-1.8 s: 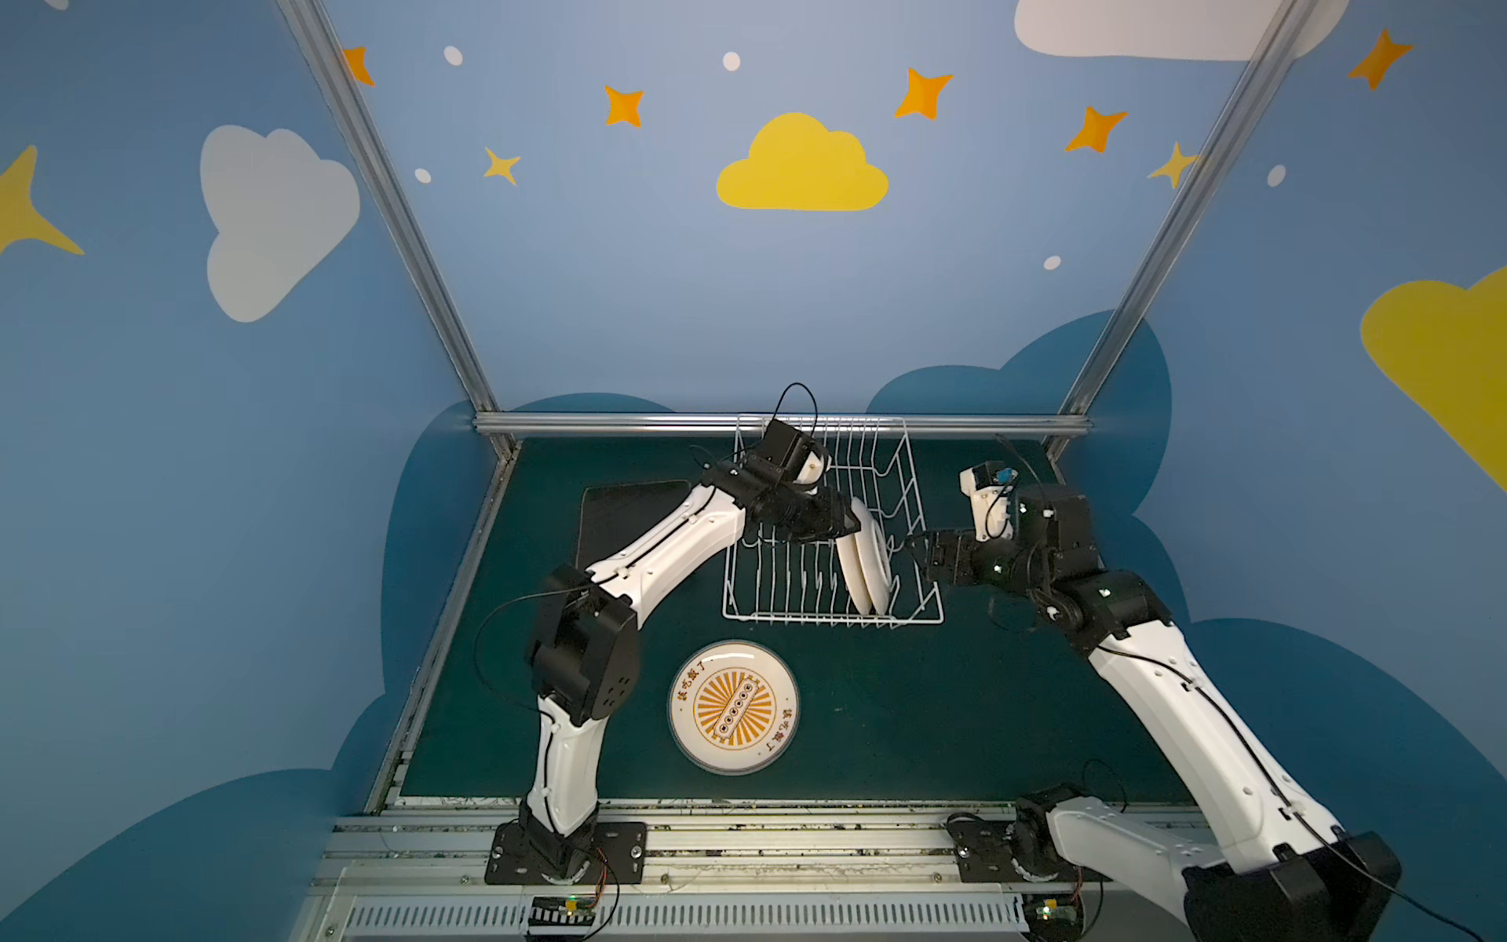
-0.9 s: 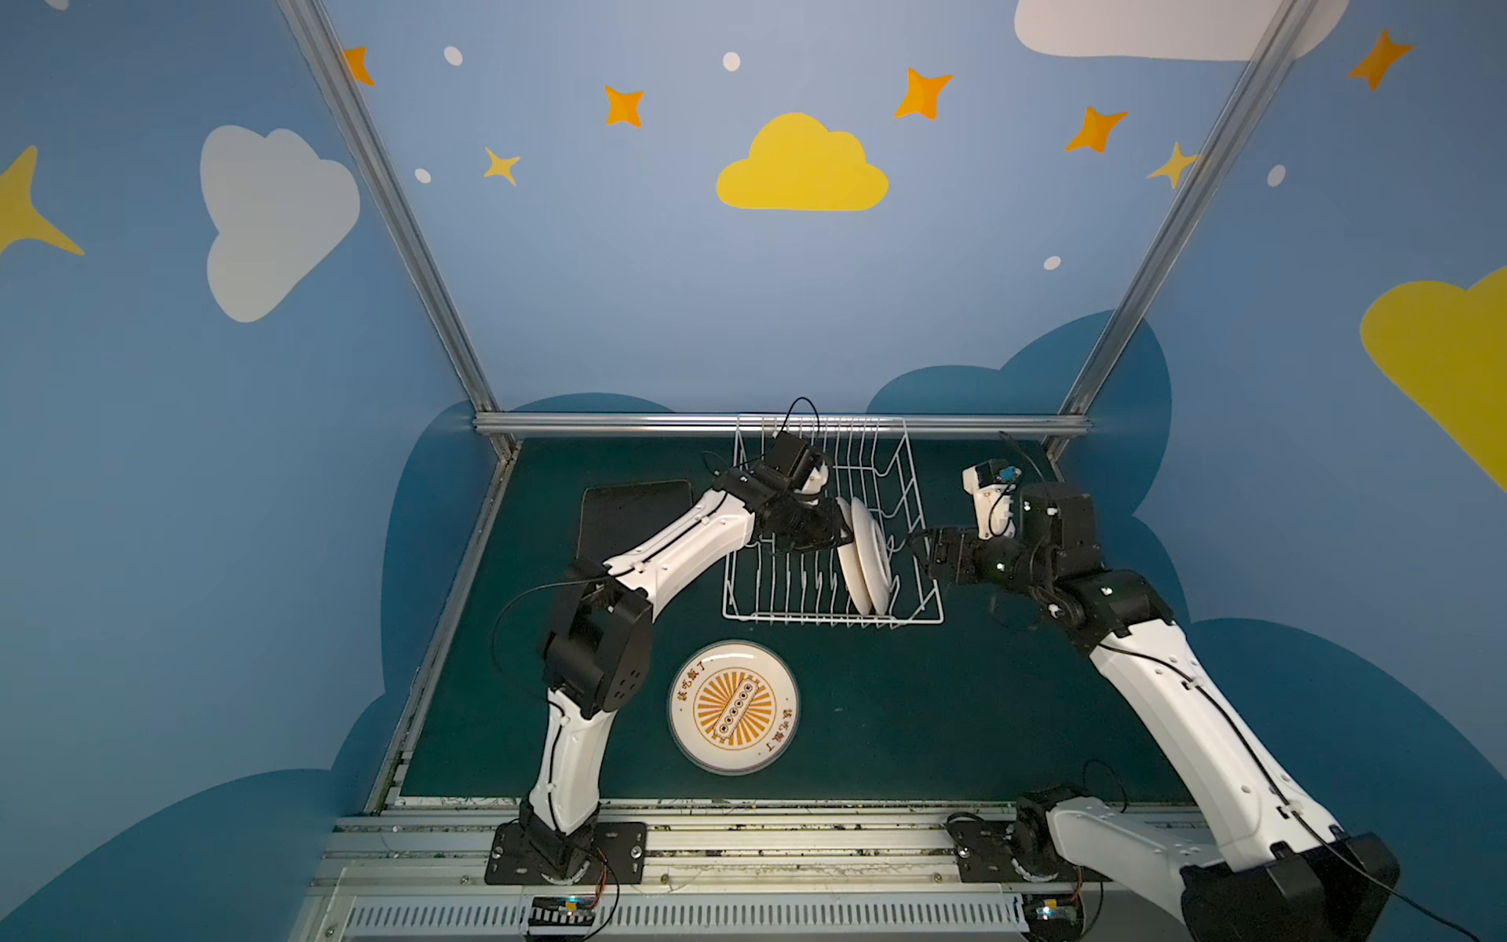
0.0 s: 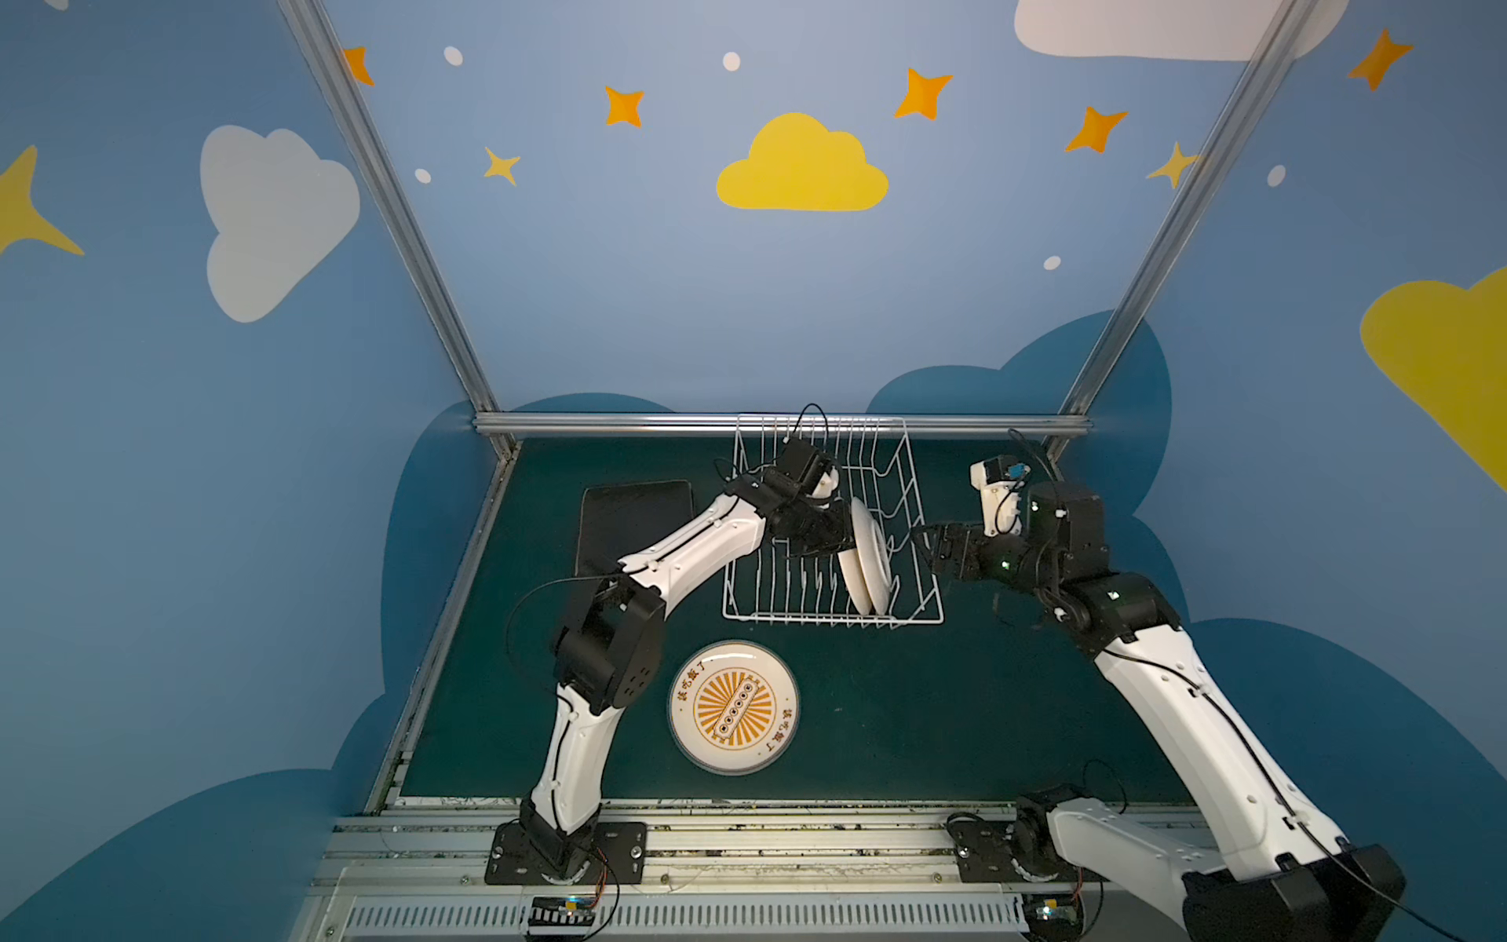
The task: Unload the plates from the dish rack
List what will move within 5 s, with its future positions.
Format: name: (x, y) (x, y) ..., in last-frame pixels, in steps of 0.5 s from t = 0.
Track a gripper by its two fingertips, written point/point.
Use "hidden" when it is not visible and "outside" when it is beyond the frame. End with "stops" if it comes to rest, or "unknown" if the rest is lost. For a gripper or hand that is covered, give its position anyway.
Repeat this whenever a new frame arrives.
white plate with orange sunburst: (855, 556) (855, 556) (848, 546) (831, 528) (796, 513) (774, 488) (762, 480) (767, 497) (777, 511) stops
robot's left gripper: (848, 535)/(855, 533) (856, 534)/(859, 533) (848, 521)/(850, 520) (830, 507)/(832, 506) (792, 493)/(794, 492) (771, 489)/(773, 489) (761, 510)/(763, 512) (751, 527)/(752, 529) (760, 536)/(760, 538) (760, 532)/(760, 537) (752, 505)/(764, 553)
robot's right gripper: (913, 533)/(961, 532) (916, 530)/(964, 530) (917, 521)/(965, 523) (909, 523)/(956, 526) (907, 515)/(953, 521) (901, 488)/(942, 499) (866, 476)/(896, 494) (839, 465)/(866, 485) (814, 489)/(835, 503) (815, 509)/(821, 514) (823, 510)/(825, 511)

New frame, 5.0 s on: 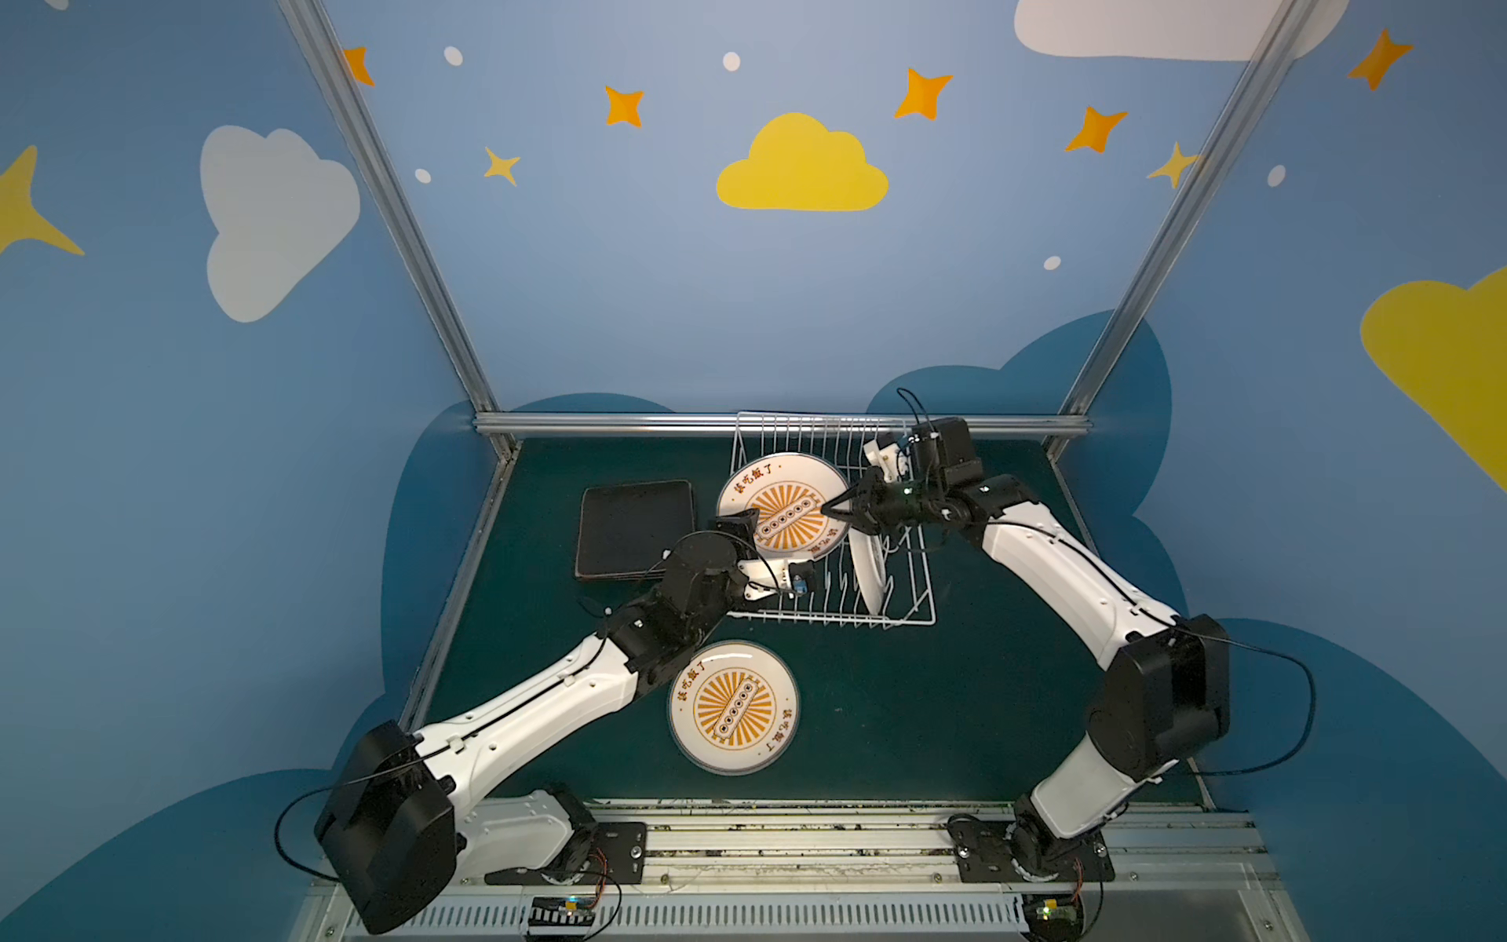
white plate with orange sunburst: (784, 506) (816, 484) (826, 483) (823, 490) (819, 492) (816, 496) (785, 538) (734, 602) (714, 691) (717, 701) (719, 706)
robot's left gripper: (752, 505)/(764, 553) (690, 484)/(744, 529) (704, 471)/(744, 470) (773, 489)/(794, 479) (782, 488)/(790, 484) (782, 488)/(784, 487) (757, 505)/(759, 504) (699, 591)/(701, 590) (678, 695)/(680, 693) (682, 711)/(684, 709) (680, 712)/(693, 699)
robot's right gripper: (823, 510)/(825, 511) (860, 484)/(861, 486) (865, 485)/(866, 486) (861, 490)/(862, 491) (857, 492)/(858, 492) (850, 491)/(852, 492) (848, 495)/(873, 506) (864, 513)/(894, 511) (867, 524)/(899, 517) stops

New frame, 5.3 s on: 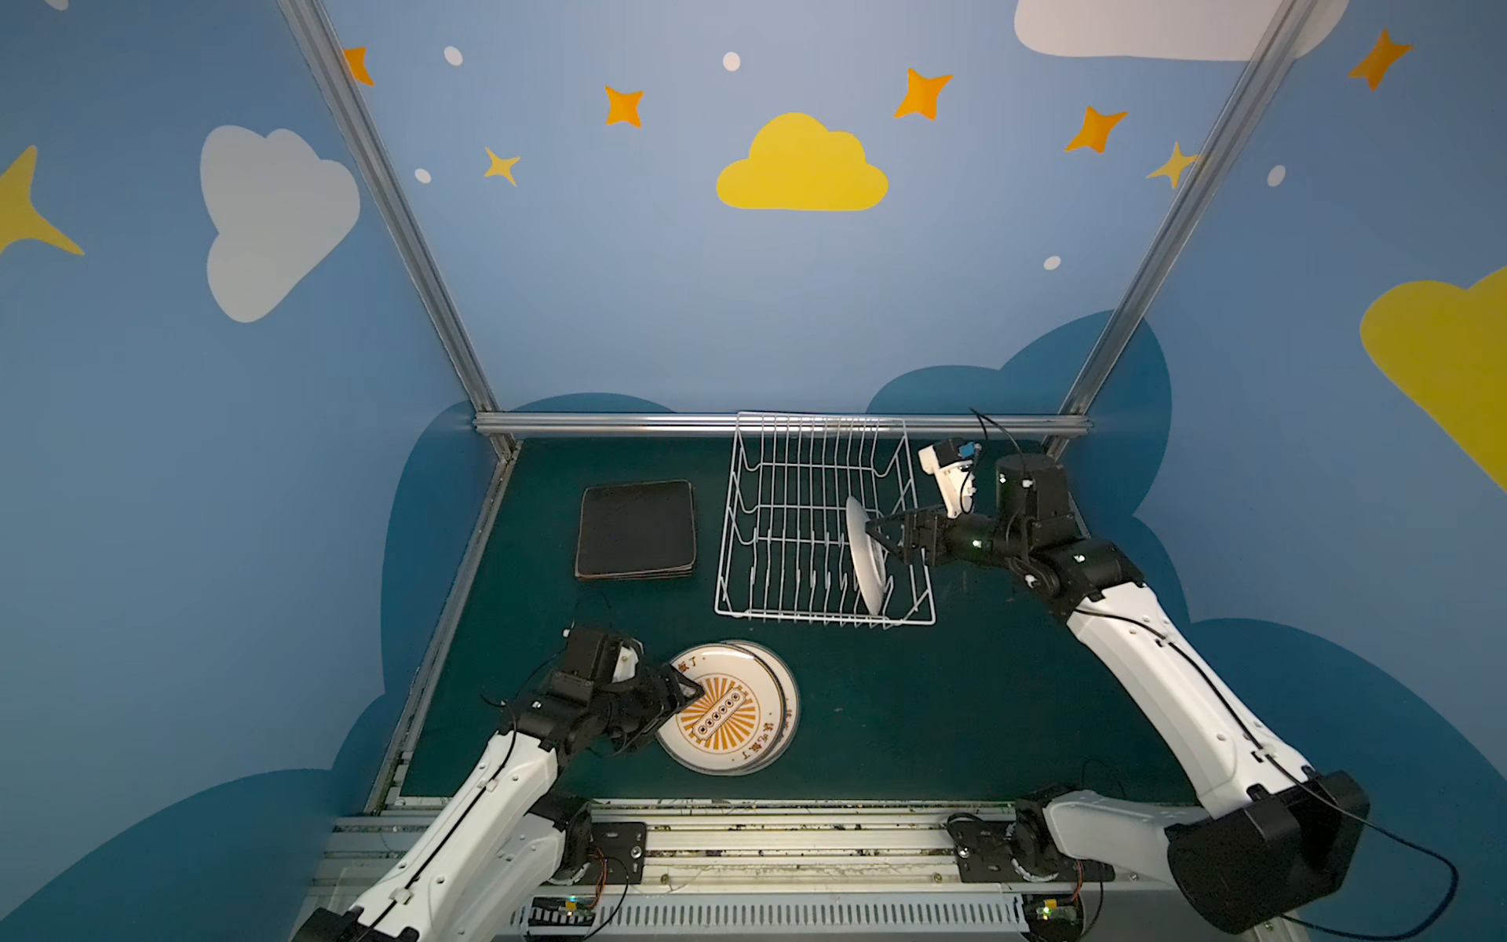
robot's left gripper: (668, 715)/(699, 687) (660, 714)/(704, 679) (664, 706)/(711, 673) (652, 652)/(702, 624) (702, 549)/(754, 535) (792, 521)/(838, 514) (841, 539)/(877, 535) (848, 533)/(869, 532) (859, 536)/(870, 535) (869, 536)/(871, 536) (875, 533)/(877, 532)
robot's right gripper: (867, 528)/(902, 520) (866, 528)/(900, 521) (866, 528)/(901, 521) (869, 526)/(905, 519) (896, 523)/(940, 524) (922, 556)/(969, 559) (939, 558)/(988, 564) stops

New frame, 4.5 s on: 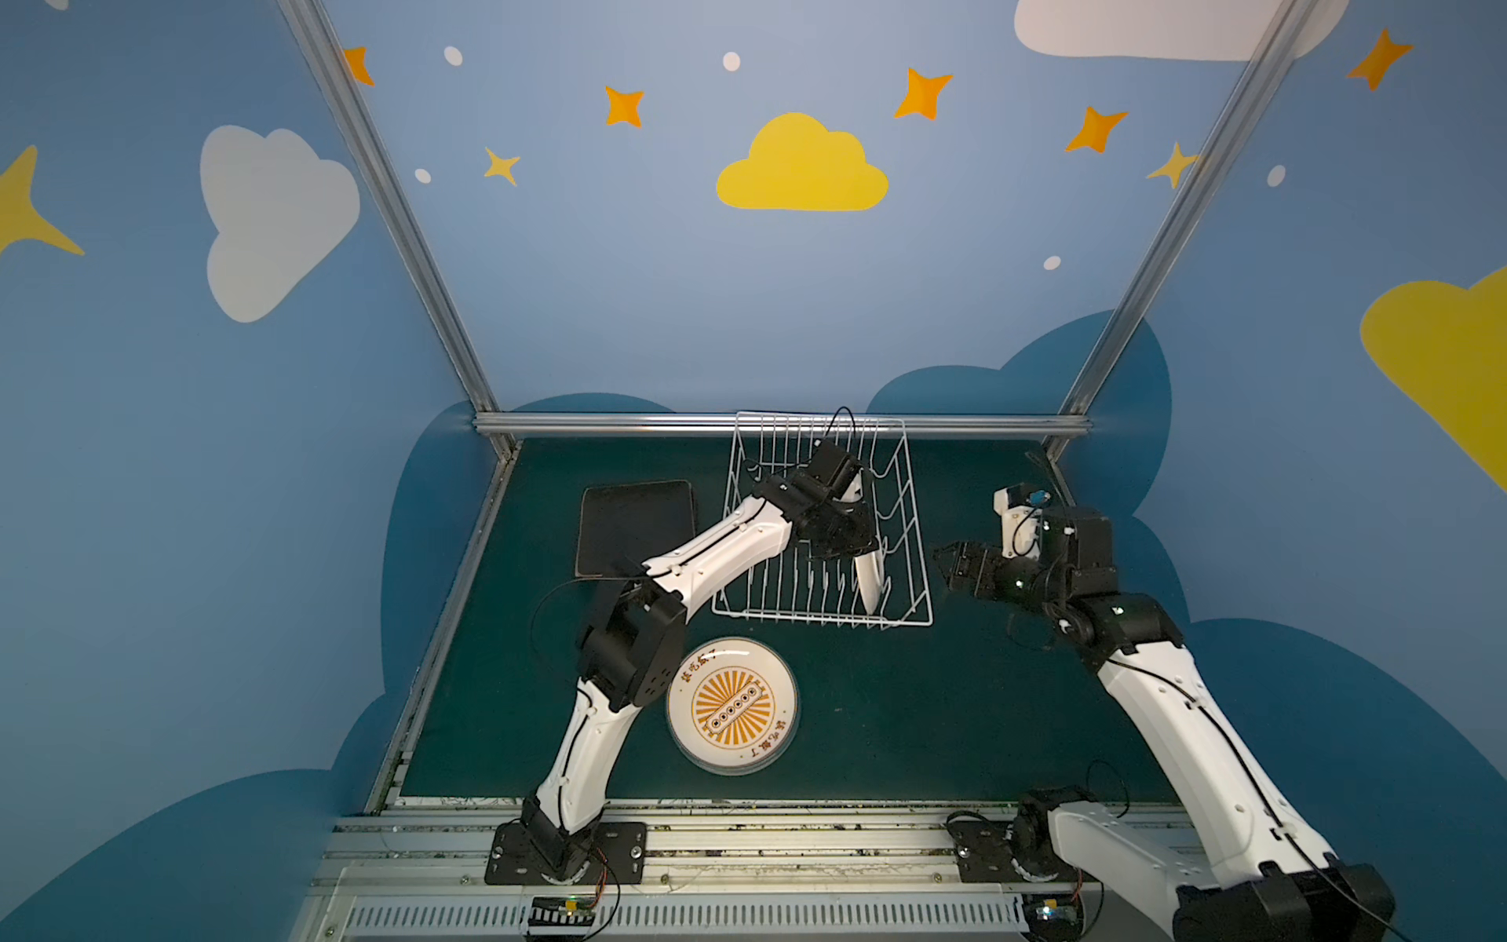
white plate with red characters: (867, 556) (869, 553) (872, 544) (849, 510) (813, 484) (791, 498) (771, 511) (784, 518) (788, 518) (790, 515) (808, 499)
robot's left gripper: (869, 536)/(872, 536) (875, 533)/(877, 532) (874, 523)/(877, 522) (862, 485)/(865, 484) (805, 486)/(807, 488) (758, 510)/(759, 513) (752, 534)/(753, 537) (763, 535)/(763, 538) (767, 539)/(767, 542) (764, 519)/(767, 553) (716, 509)/(758, 564)
robot's right gripper: (936, 554)/(983, 561) (938, 553)/(986, 561) (939, 549)/(986, 557) (939, 532)/(985, 543) (922, 500)/(957, 521) (892, 464)/(916, 490) (842, 468)/(866, 490) (820, 497)/(840, 513) (823, 515)/(828, 519) (822, 513)/(824, 515) (851, 489)/(852, 491)

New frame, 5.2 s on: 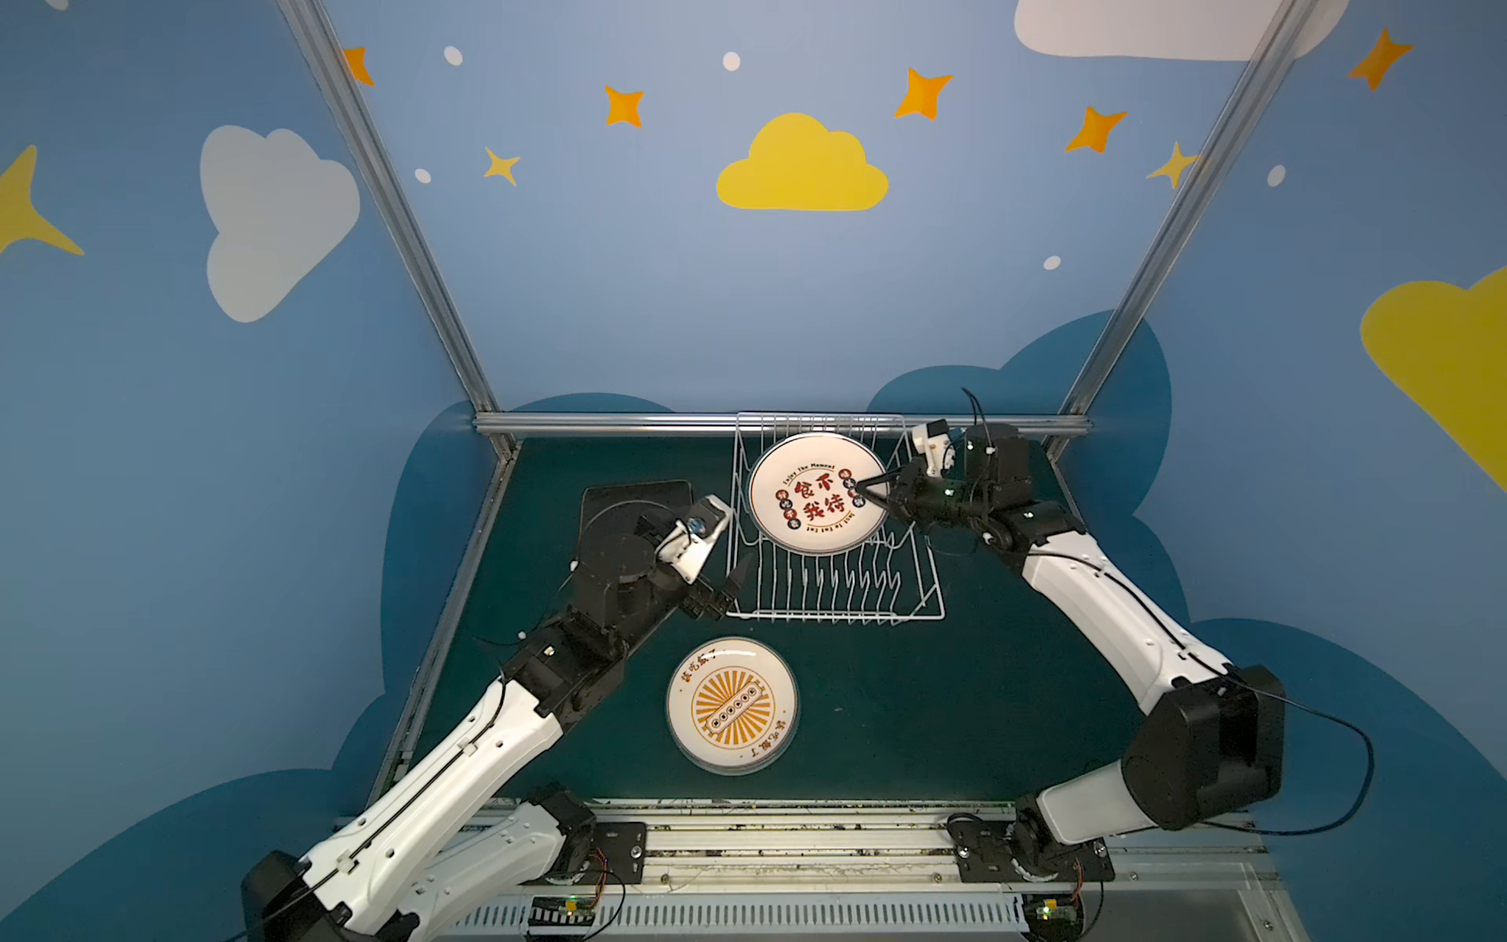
white plate with red characters: (817, 492) (815, 500) (813, 507) (808, 515) (800, 526) (763, 597) (726, 674) (721, 711) stops
robot's left gripper: (686, 504)/(744, 546) (703, 512)/(744, 498) (750, 514)/(774, 498) (773, 507)/(780, 501) (768, 516)/(769, 514) (728, 567)/(730, 565) (688, 675)/(690, 674) (686, 705)/(688, 703) (685, 706)/(697, 697) (673, 698)/(713, 669) (658, 699)/(706, 665)
robot's right gripper: (856, 488)/(858, 490) (858, 497)/(859, 499) (852, 496)/(853, 497) (846, 502)/(847, 503) (838, 502)/(848, 511) (851, 525)/(879, 522) (871, 547)/(907, 533) stops

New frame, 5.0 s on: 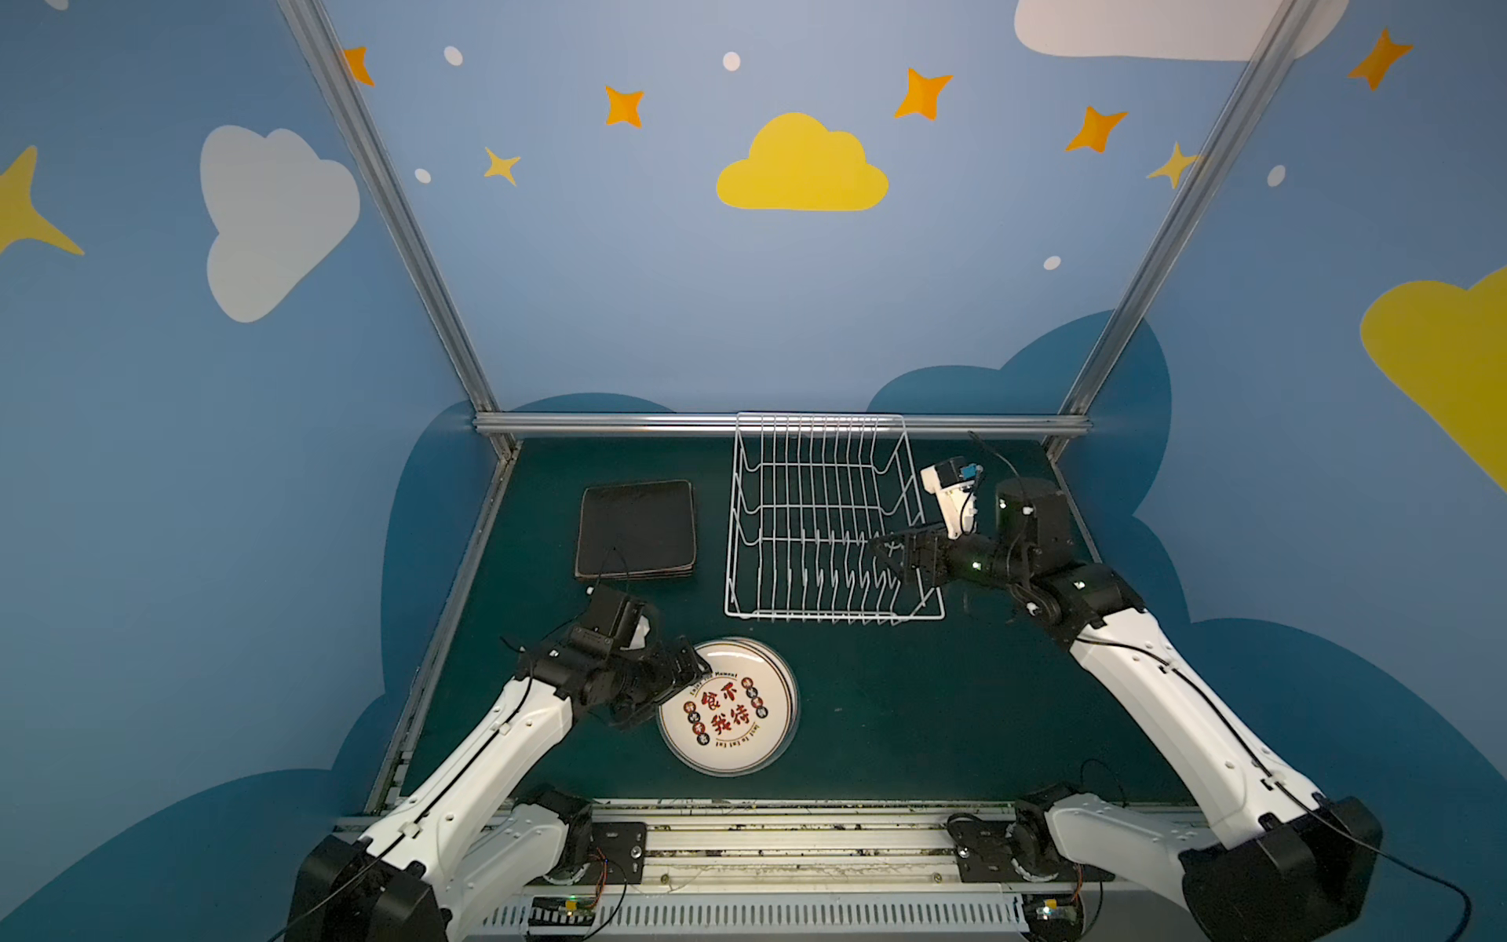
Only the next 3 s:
robot's left gripper: (658, 699)/(706, 665) (645, 683)/(699, 655) (605, 565)/(671, 564) (562, 586)/(627, 581) (540, 607)/(601, 592) (545, 583)/(604, 570) (565, 579)/(620, 572)
robot's right gripper: (870, 545)/(907, 534) (870, 545)/(906, 535) (912, 517)/(962, 507) (996, 574)/(1050, 589) (990, 581)/(1040, 597) (967, 573)/(1016, 583) (967, 572)/(1015, 581)

